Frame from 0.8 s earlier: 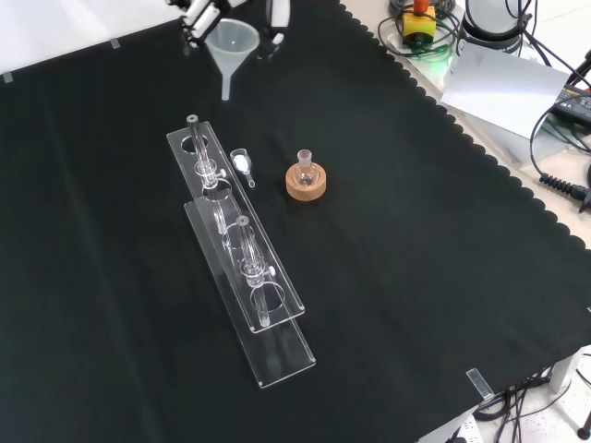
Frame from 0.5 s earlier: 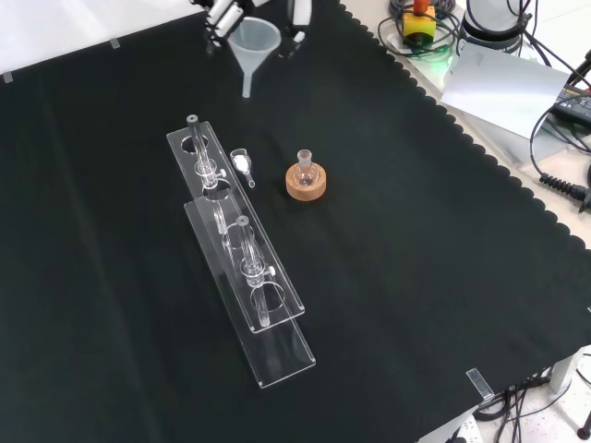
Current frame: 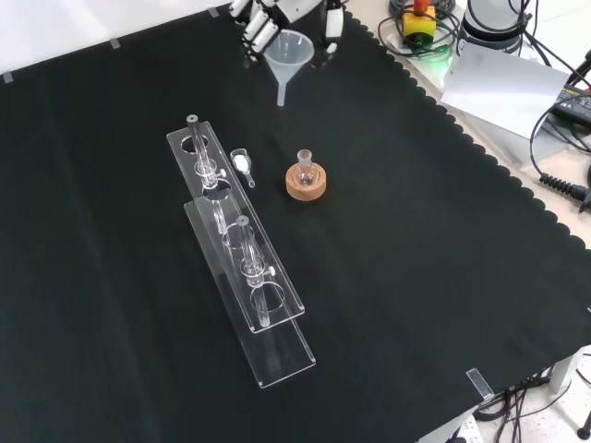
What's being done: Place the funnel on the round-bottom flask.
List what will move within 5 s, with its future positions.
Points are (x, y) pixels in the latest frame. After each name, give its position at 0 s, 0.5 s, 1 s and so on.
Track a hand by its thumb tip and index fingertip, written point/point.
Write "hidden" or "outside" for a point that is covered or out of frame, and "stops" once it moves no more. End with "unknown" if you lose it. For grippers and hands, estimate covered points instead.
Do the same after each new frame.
translucent plastic funnel: (287, 59) (303, 76) (305, 87) (308, 98) (308, 107) (306, 115) (305, 119) (300, 120) (301, 123) stops
white five-fingered robot hand: (319, 65)/(249, 64) (333, 79)/(266, 82) (335, 90)/(269, 95) (336, 100)/(272, 108) (336, 108)/(273, 118) (333, 116)/(272, 126) (331, 120)/(271, 130) (328, 122)/(267, 132) (328, 125)/(267, 135) stops

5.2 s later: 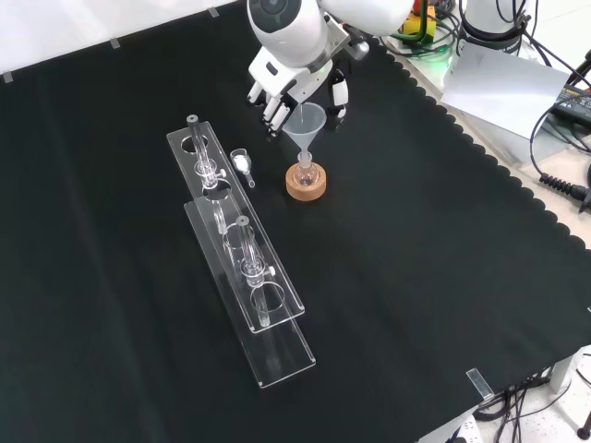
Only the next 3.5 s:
translucent plastic funnel: (304, 127) (304, 129) (302, 127) (302, 126) (302, 128) (299, 134) stops
white five-fingered robot hand: (331, 128)/(270, 139) (331, 130)/(271, 141) (329, 127)/(269, 138) (329, 127)/(269, 137) (330, 129)/(266, 141) (332, 132)/(260, 145) (335, 124)/(259, 131) (338, 110)/(261, 109)

